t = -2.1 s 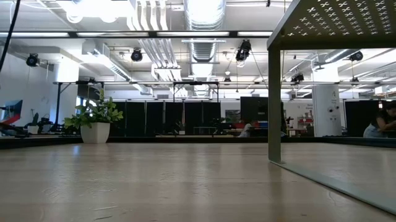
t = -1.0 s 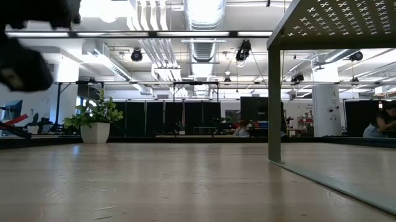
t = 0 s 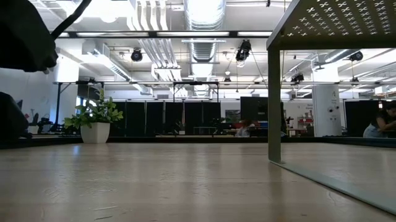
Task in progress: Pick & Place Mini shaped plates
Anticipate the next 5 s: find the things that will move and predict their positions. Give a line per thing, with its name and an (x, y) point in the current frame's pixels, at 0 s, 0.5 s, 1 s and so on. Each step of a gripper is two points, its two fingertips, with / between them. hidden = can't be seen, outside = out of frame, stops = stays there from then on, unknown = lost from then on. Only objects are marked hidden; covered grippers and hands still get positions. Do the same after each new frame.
dark angular mini plate: hidden hidden (30, 64) (174, 38) (210, 10) (222, 1) hidden hidden hidden hidden hidden
robot's left gripper: outside outside (1, 65)/(1, 64) (154, 37)/(154, 37) (200, 7)/(200, 7) outside outside outside outside outside outside

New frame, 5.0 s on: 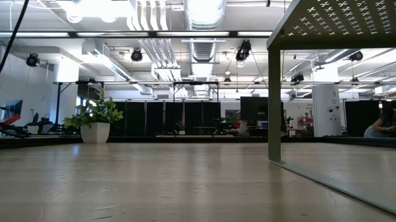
robot's left gripper: outside outside outside outside outside outside outside outside outside (97, 17)/(90, 9) outside

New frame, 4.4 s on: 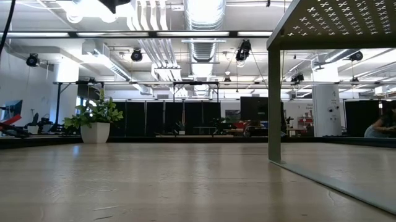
dark rounded mini plate: hidden hidden hidden hidden hidden hidden hidden hidden hidden (84, 36) (180, 25)
robot's left gripper: (115, 11)/(109, 3) outside outside outside outside outside outside outside outside (113, 38)/(113, 38) (181, 11)/(181, 11)

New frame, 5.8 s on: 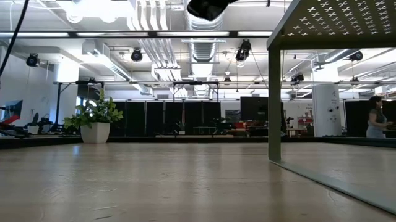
dark rounded mini plate: (208, 6) (210, 4) (212, 2) (232, 1) (252, 0) hidden hidden hidden hidden hidden hidden
robot's right gripper: (224, 10)/(227, 13) (224, 13)/(225, 14) (223, 12)/(223, 12) (225, 13)/(225, 13) (260, 6)/(260, 6) outside outside outside outside outside outside

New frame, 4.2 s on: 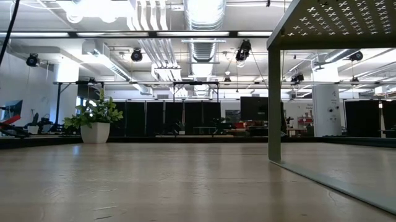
robot's left gripper: outside outside outside outside outside outside outside outside outside (90, 0)/(90, 0) (97, 31)/(97, 31)
robot's right gripper: outside outside outside outside outside outside outside outside outside outside (324, 6)/(324, 6)

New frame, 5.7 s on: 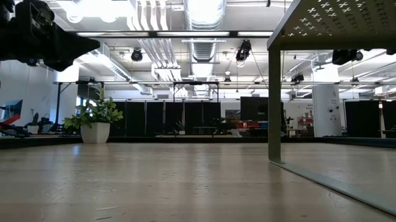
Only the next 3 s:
robot's left gripper: (99, 47)/(99, 47) (100, 60)/(100, 60) stops

